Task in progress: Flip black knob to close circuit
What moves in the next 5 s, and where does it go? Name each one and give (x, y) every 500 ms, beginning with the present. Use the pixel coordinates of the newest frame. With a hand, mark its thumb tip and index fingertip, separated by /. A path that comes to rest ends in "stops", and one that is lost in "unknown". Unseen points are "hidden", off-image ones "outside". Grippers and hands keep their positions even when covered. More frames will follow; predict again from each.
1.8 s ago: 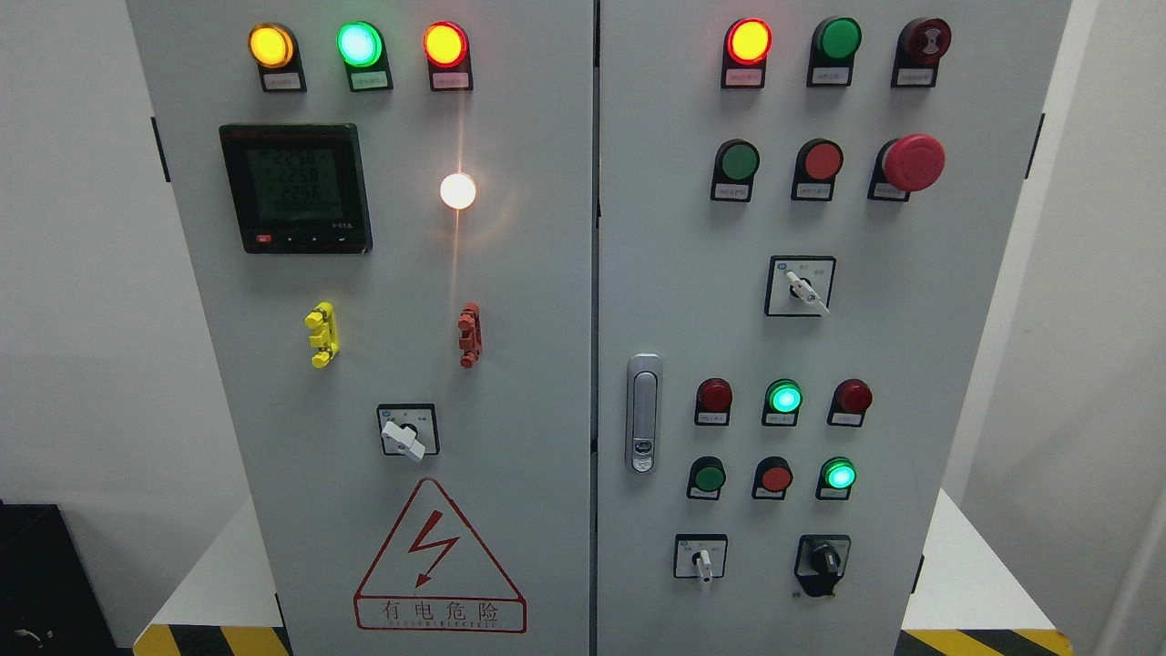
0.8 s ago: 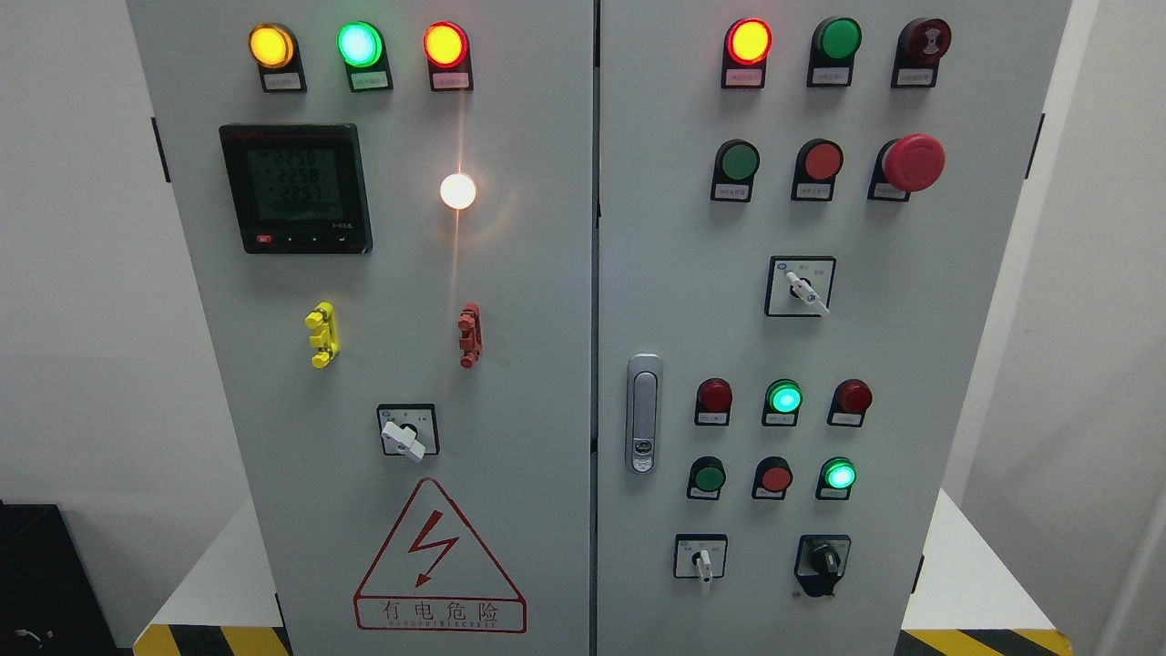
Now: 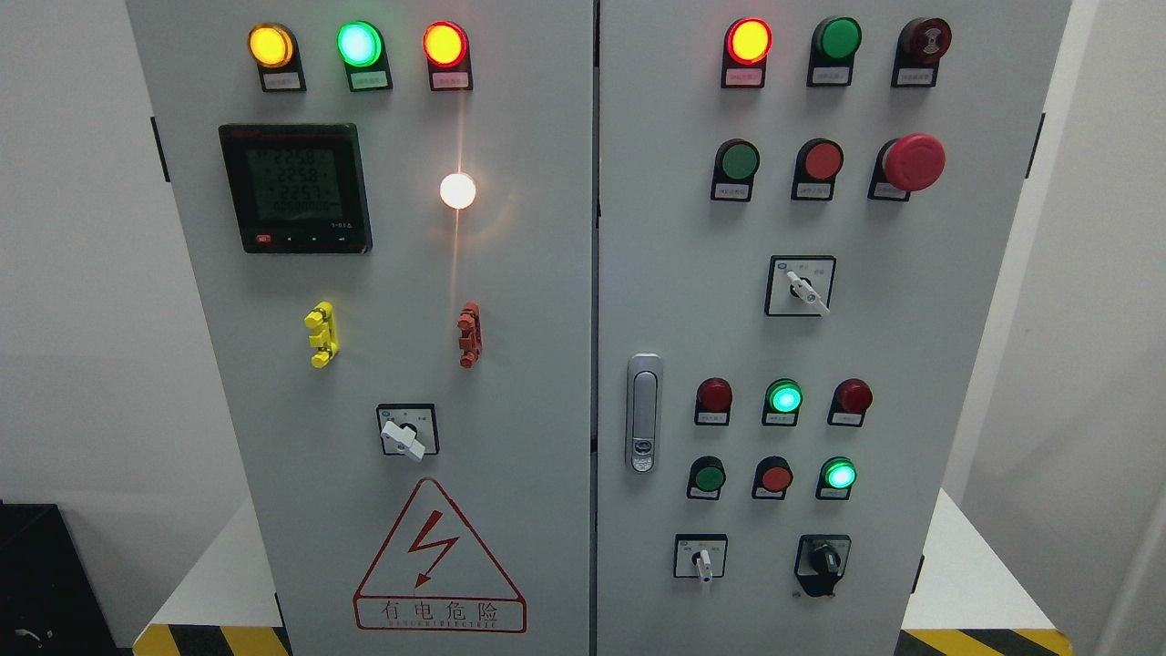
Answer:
right robot hand: outside outside outside outside outside (791, 625)/(860, 641) (793, 611)/(861, 631) (798, 590)/(865, 614) (805, 581)/(874, 606) (811, 581)/(882, 605) (819, 585)/(892, 607)

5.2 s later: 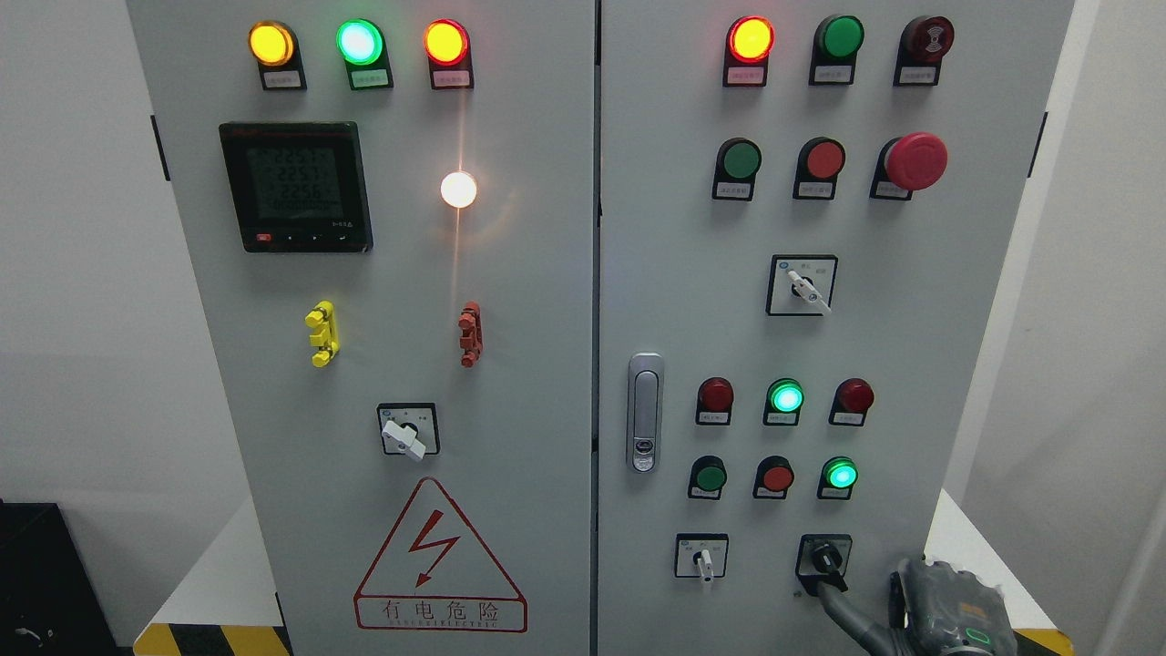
right robot hand: (824, 587)/(896, 609) (832, 590)/(903, 609) (832, 588)/(905, 606) (824, 582)/(898, 603) (822, 589)/(889, 610) (830, 607)/(882, 627) (838, 625)/(875, 644) (843, 640)/(877, 640) (845, 649)/(885, 623) outside outside

